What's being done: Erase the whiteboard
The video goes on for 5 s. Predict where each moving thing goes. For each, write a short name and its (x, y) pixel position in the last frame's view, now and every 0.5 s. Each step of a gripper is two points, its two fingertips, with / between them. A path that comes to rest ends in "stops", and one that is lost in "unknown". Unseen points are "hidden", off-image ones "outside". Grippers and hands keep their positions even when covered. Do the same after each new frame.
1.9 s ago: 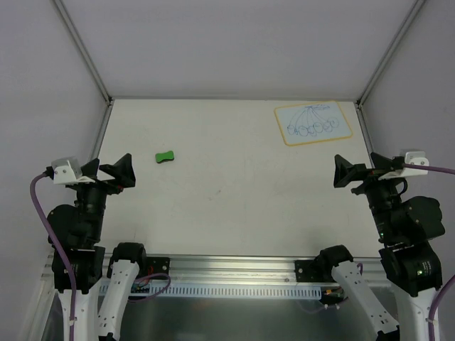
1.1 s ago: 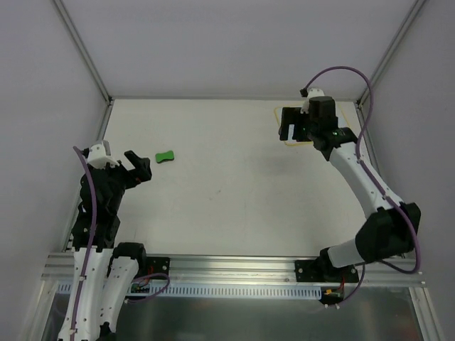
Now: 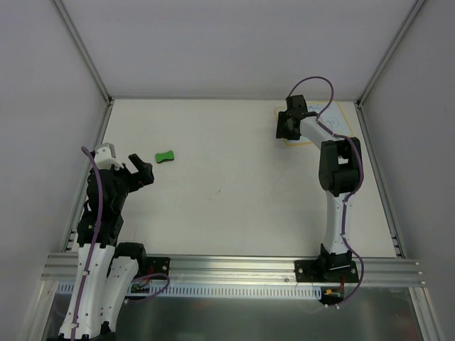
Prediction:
yellow-framed whiteboard: (314, 122) (310, 125) (272, 155) (241, 184) (235, 189) (235, 189) (235, 189) (231, 188) (224, 186) (221, 185) (219, 185)
robot's left gripper: (124, 172)/(149, 164) (124, 172)/(149, 163) (122, 172)/(148, 163) (122, 172)/(147, 164) (124, 173)/(149, 164) (126, 174)/(151, 165) (127, 174)/(152, 166) (133, 177)/(157, 169) (142, 166)/(165, 157) (143, 145)/(166, 144) (159, 146)/(174, 156)
robot's right gripper: (279, 137)/(288, 138) (281, 140)/(283, 140) (238, 172)/(240, 172) (195, 206)/(200, 204) (262, 170)/(270, 170) (281, 196)/(287, 196) (274, 197)/(280, 197) (271, 195)/(272, 195) (262, 192)/(262, 192) stops

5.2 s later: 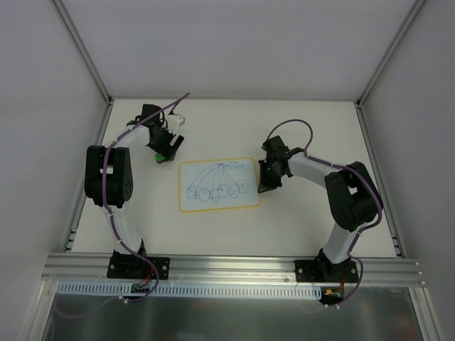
green eraser: (165, 157) (164, 157) (164, 158) (165, 162) (165, 162) (165, 162) (165, 162) (170, 165) (190, 173) (202, 177) (207, 169)
robot's left gripper: (160, 147)/(174, 157) (161, 151)/(171, 159) (164, 155)/(172, 158) (162, 158)/(174, 160) (161, 156)/(173, 160) (163, 158)/(169, 160) (162, 159)/(171, 162) (166, 161)/(171, 162) (187, 171)/(192, 172) (196, 180)/(200, 180) (214, 171)/(219, 171)

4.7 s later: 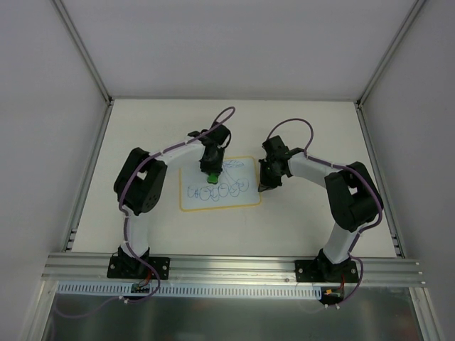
green eraser: (213, 175) (203, 165) (220, 164) (217, 166) (214, 166) (210, 175) (193, 189) (204, 193) (205, 192) (186, 183) (188, 172)
robot's left gripper: (213, 175)/(217, 176) (201, 164)/(206, 164) (222, 162)/(227, 162) (214, 168)/(218, 167) (206, 166)/(210, 166) (216, 170)/(221, 171) (185, 192)/(190, 191) (216, 191)/(221, 191) (196, 193)/(201, 192) (181, 186)/(186, 185) (186, 167)/(191, 166)

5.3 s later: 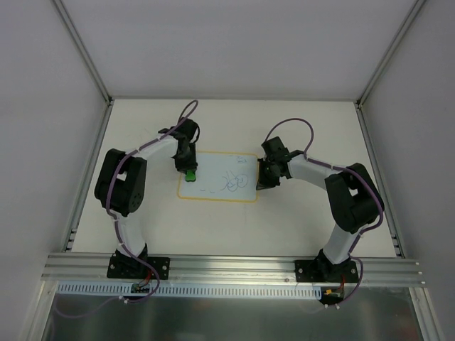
green eraser: (191, 173) (216, 189) (200, 184) (213, 180) (227, 181) stops
robot's left gripper: (189, 173)/(194, 173) (216, 189)/(220, 189) (191, 183)/(196, 182) (219, 180)/(224, 180) (215, 177)/(237, 178) (175, 162)/(199, 157) (159, 187)/(183, 181) (160, 186)/(184, 180) (162, 187)/(184, 182) (174, 182)/(182, 180) (178, 181)/(180, 181)
robot's right gripper: (257, 188)/(257, 188) (257, 188)/(257, 188) (257, 188)/(257, 188) (257, 188)/(257, 188) (256, 187)/(260, 188) (244, 177)/(261, 176) (227, 174)/(243, 173) (222, 179)/(234, 178) stops

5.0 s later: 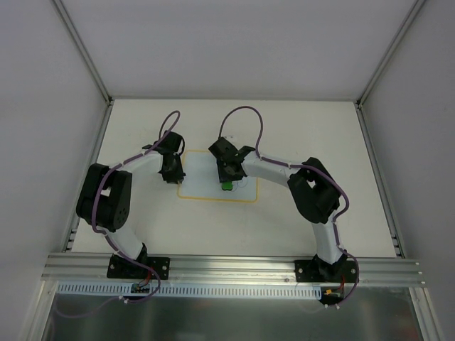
yellow-framed whiteboard: (219, 175) (220, 175) (220, 175) (220, 175) (221, 175) (221, 175) (222, 176) (223, 176) (223, 177) (225, 176) (228, 177)
green eraser: (227, 181) (248, 175) (235, 174) (231, 175) (235, 180) (229, 183) (246, 178) (236, 177) (239, 170) (244, 159) (226, 162)
robot's left gripper: (178, 182)/(181, 181) (180, 180)/(180, 180) (181, 180)/(181, 180) (181, 180)/(182, 180) (182, 180)/(182, 180) (182, 181)/(182, 181) (182, 181)/(183, 181) (182, 185)/(183, 185) (184, 188)/(184, 188) (187, 190)/(187, 190) (194, 200)/(194, 199)
robot's right gripper: (224, 180)/(230, 179) (244, 173)/(250, 173) (230, 171)/(236, 171) (223, 173)/(229, 172) (244, 177)/(250, 177) (213, 186)/(218, 185) (246, 175)/(251, 176) (217, 184)/(222, 183) (243, 166)/(248, 166) (244, 155)/(250, 156) (218, 163)/(224, 163)

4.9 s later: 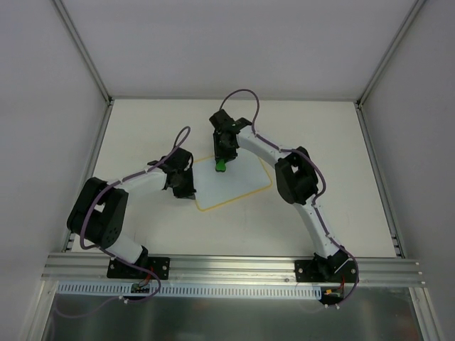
yellow-framed whiteboard: (228, 177) (228, 178) (228, 181) (227, 182) (228, 183) (239, 187) (247, 190) stops
green eraser: (221, 163) (244, 157) (247, 161) (246, 162) (246, 163) (249, 163) (238, 168) (234, 173) (250, 161) (238, 165) (226, 173)
robot's left gripper: (194, 197)/(195, 197) (191, 209)/(192, 209) (183, 170)/(195, 167) (182, 166)/(191, 165) (184, 168)/(190, 168) (193, 182)/(194, 182) (203, 195)/(204, 195) stops
robot's right gripper: (219, 162)/(225, 161) (242, 155)/(247, 156) (245, 159)/(250, 160) (244, 160)/(249, 161) (243, 161)/(249, 161) (246, 161)/(251, 161) (235, 168)/(240, 167) (232, 172)/(237, 172) (251, 158)/(256, 159) (235, 163)/(240, 162) (222, 174)/(228, 173)

